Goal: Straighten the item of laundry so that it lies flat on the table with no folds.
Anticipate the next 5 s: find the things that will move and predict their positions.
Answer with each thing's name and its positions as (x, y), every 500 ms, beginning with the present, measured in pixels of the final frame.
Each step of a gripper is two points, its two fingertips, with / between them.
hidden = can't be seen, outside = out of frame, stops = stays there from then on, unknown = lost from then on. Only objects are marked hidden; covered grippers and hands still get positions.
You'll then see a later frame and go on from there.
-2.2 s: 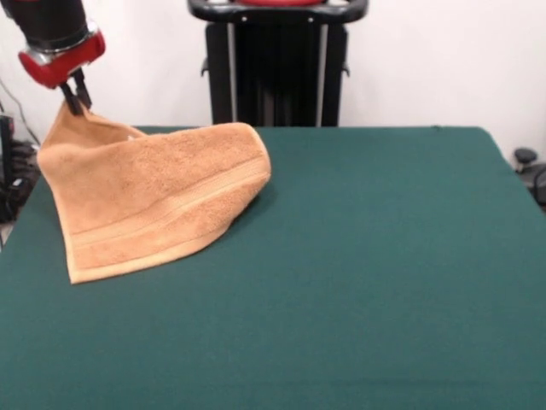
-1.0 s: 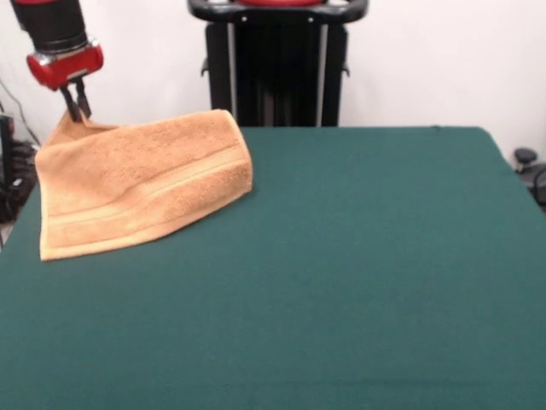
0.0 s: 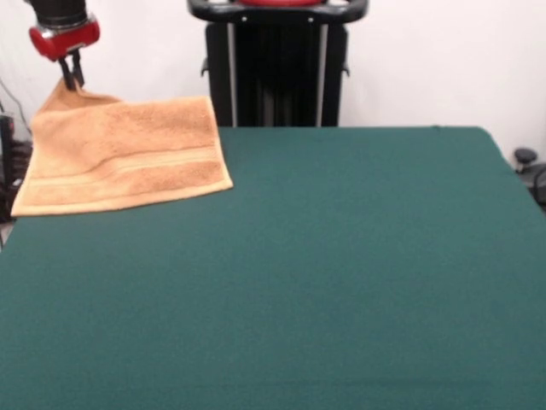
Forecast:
gripper: (81, 90)/(81, 90) (95, 93)/(95, 93) (109, 98)/(109, 98) (120, 100)/(113, 104) (128, 99)/(112, 109) (117, 92)/(99, 102) (89, 58)/(67, 67) (97, 68)/(72, 78) (93, 73)/(65, 83) (115, 86)/(88, 96) (132, 103)/(106, 115)

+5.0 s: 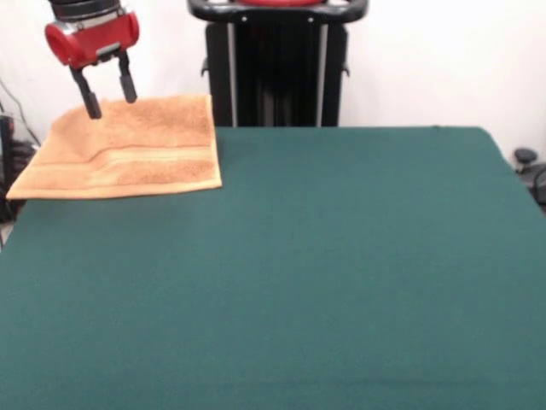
gripper: (133, 103)/(107, 114) (113, 109)/(96, 116) (100, 110)/(100, 110) (101, 116)/(101, 116) (114, 142)/(114, 142) (129, 151)/(129, 151) (159, 164)/(159, 164) (185, 172)/(185, 172) (188, 180)/(188, 180) stops

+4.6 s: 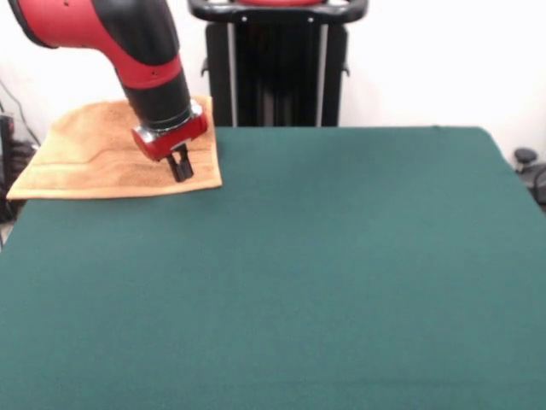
orange towel: (127, 144) (127, 144) (127, 145) (127, 146) (127, 146) (127, 148) (129, 154) (134, 175) (145, 206) (150, 217) (152, 224)
gripper: (188, 181)/(188, 181) (188, 181)/(188, 181) (189, 182)/(189, 182) (190, 183)/(190, 183) (189, 184)/(189, 184) (189, 186)/(189, 186) (191, 189)/(191, 189) (201, 229)/(201, 229) (213, 271)/(213, 271) (215, 290)/(215, 290) (214, 303)/(214, 303)

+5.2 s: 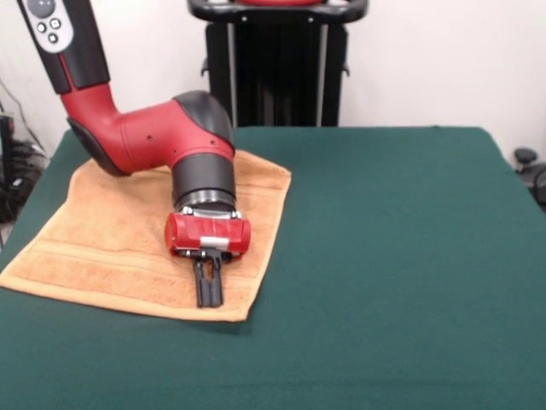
gripper: (213, 308)/(213, 308) (214, 315)/(214, 315) (211, 316)/(211, 316) (209, 319)/(209, 319) (193, 311)/(193, 311) (162, 288)/(162, 288) (170, 262)/(170, 262) (179, 229)/(179, 229) (178, 218)/(178, 218) (187, 199)/(187, 199) (211, 177)/(211, 177)

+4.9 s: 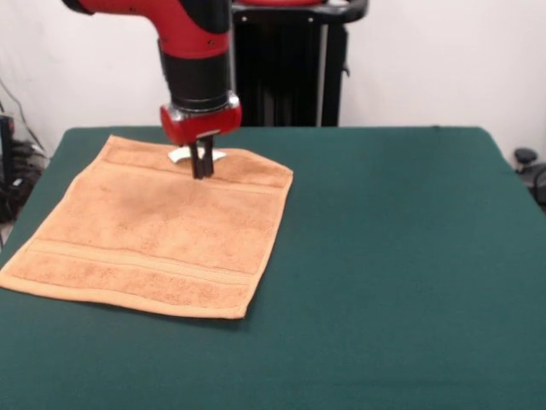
orange towel: (154, 227) (154, 227) (155, 227) (156, 227) (157, 227) (157, 227) (156, 228) (155, 228) (153, 228) (147, 229) (125, 229)
gripper: (207, 178)/(207, 178) (231, 180)/(231, 180) (250, 188)/(250, 188) (257, 188)/(257, 188) (261, 188)/(261, 188) (259, 190)/(259, 190) (255, 192)/(255, 192) (253, 193)/(253, 193) (251, 192)/(251, 192) (232, 196)/(232, 196) (162, 206)/(162, 206)

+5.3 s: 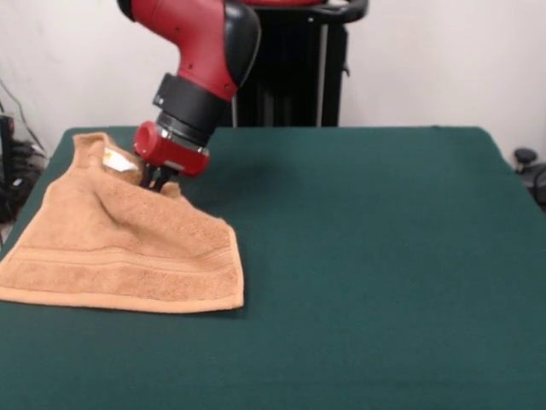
orange towel: (111, 227) (100, 228) stops
gripper: (141, 210)/(141, 210) (124, 208)/(124, 208) (120, 200)/(120, 200) (123, 199)/(123, 199) (118, 185)/(118, 185) (117, 171)/(117, 171) (128, 173)/(128, 173) (148, 177)/(148, 177) (156, 172)/(156, 172) (165, 170)/(165, 170) (181, 173)/(181, 173)

